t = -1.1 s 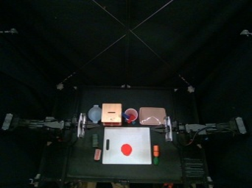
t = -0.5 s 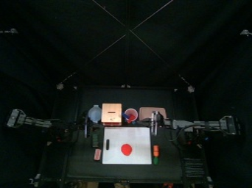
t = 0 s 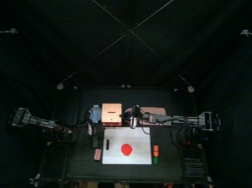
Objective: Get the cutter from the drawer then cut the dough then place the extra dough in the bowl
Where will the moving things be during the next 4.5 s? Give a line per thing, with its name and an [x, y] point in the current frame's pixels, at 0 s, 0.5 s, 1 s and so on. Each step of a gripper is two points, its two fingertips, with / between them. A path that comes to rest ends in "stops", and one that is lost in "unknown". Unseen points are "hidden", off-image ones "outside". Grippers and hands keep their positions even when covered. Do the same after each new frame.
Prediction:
wooden drawer with red front: [112, 118] [112, 118] [112, 118] [112, 118] [112, 118] [112, 119] [112, 122] [111, 125] [111, 127] [111, 128]
left gripper: [105, 128]/[104, 126] [109, 128]/[108, 126] [111, 128]/[110, 126] [113, 126]/[111, 125] [113, 125]/[112, 124] [113, 126]/[112, 125] [112, 129]/[112, 128] [113, 133]/[112, 132] [114, 135]/[113, 134] [114, 137]/[113, 135]
right gripper: [120, 117]/[120, 115] [112, 116]/[113, 112] [108, 116]/[109, 111] stops

